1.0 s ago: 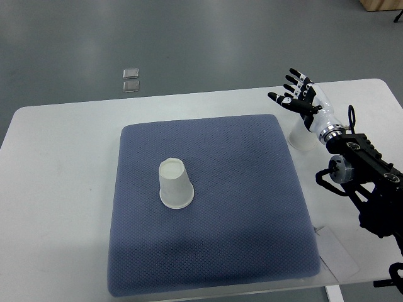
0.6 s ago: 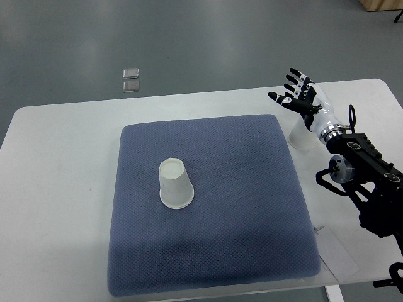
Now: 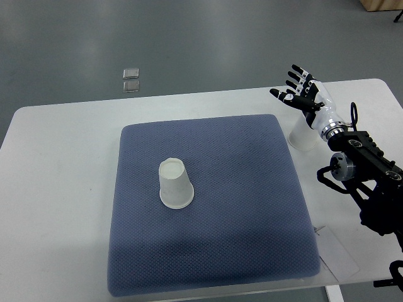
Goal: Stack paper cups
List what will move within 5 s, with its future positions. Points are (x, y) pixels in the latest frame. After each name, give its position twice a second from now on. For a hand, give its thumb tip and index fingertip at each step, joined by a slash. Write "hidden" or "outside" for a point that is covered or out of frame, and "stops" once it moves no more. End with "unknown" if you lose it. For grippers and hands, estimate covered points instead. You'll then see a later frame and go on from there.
white paper cup: (305, 130) (305, 130) (305, 130) (305, 130) (305, 130) (305, 130) (305, 130) (305, 130) (305, 130) (308, 127) (301, 102)
white and black robot hand: (271, 91)/(293, 66) (272, 92)/(293, 67) (276, 89)/(297, 62) (293, 96)/(302, 61) (317, 110)/(306, 64) (314, 136)/(288, 99) (318, 135)/(292, 100) (317, 134)/(293, 104) (316, 134)/(294, 109) (317, 129)/(300, 109) (308, 102)/(293, 86)

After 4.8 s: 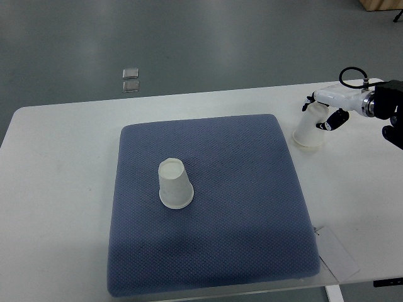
white paper cup: (311, 126) (277, 82) (214, 100) (175, 124) (167, 143) (169, 151) (171, 158) (173, 170) (175, 181) stops
white and black robot hand: (317, 126)/(303, 109) (286, 82)/(268, 66) (223, 98)/(198, 85) (184, 120)/(156, 109) (175, 138)/(146, 129) (177, 146)/(148, 138) (185, 139)/(156, 124) (201, 112)/(171, 82) (217, 86)/(186, 39) (262, 51)/(273, 11) (278, 77)/(297, 55)

